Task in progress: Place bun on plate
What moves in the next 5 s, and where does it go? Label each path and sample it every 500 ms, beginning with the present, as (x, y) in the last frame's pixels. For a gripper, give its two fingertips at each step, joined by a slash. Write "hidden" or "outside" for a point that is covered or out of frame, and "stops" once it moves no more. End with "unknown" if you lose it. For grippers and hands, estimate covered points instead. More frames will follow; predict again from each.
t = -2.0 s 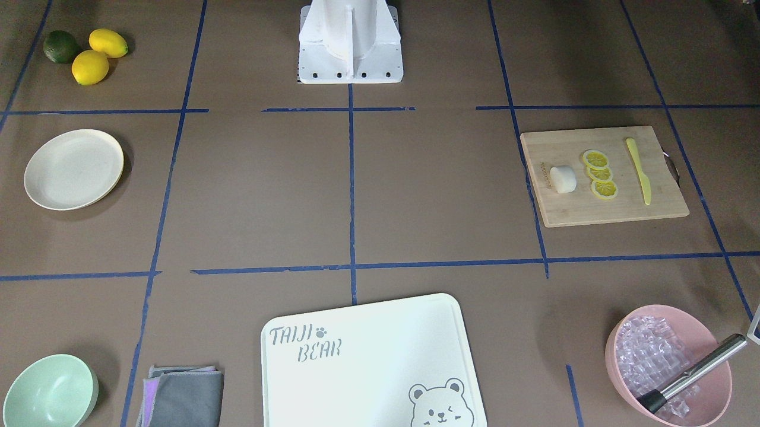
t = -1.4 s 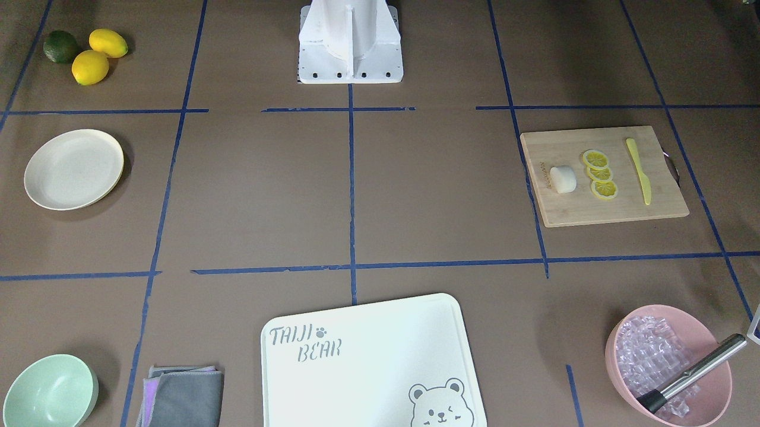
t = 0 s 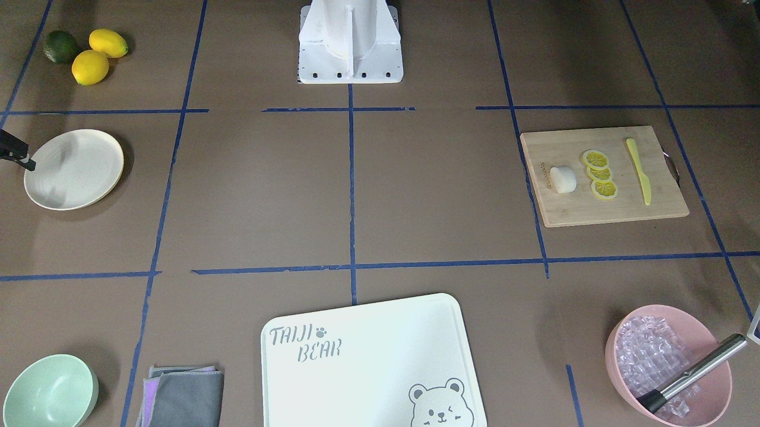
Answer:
round white plate: (74, 170) (74, 170) (116, 175) (186, 185) (256, 195) (323, 197) (363, 195) stops
robot's right gripper: (37, 171)/outside (48, 174)/(14, 182) (41, 180)/(36, 181) (72, 188)/(70, 189) (188, 203)/(186, 204) (301, 200)/(299, 200) (330, 192)/(322, 193) (307, 210)/(269, 210) (157, 255)/(105, 261) outside outside

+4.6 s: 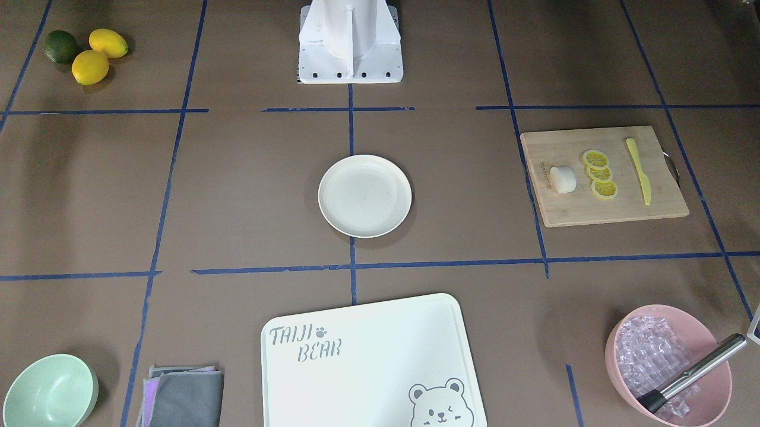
small white bun: (563, 179) (563, 179) (563, 179) (563, 179) (563, 179) (559, 179) (553, 180) (508, 181) (415, 185) (371, 187) (366, 187)
robot's left gripper: outside outside (746, 169)/(703, 160) (645, 169)/(606, 166) (589, 169)/(552, 168) (577, 174)/(546, 174) (559, 177)/(550, 177) (511, 176)/(503, 176) (406, 177)/(396, 177) (374, 183)/(359, 183) (388, 181)/(348, 181)

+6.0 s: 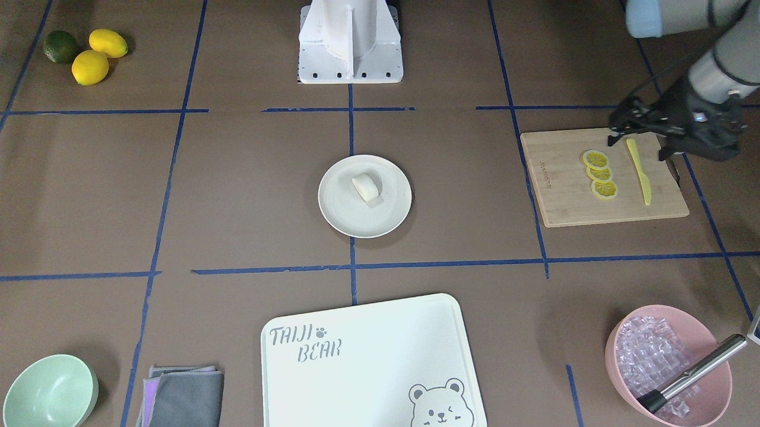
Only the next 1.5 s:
robot's left gripper: (653, 157)/(607, 144) outside/(737, 138) outside outside

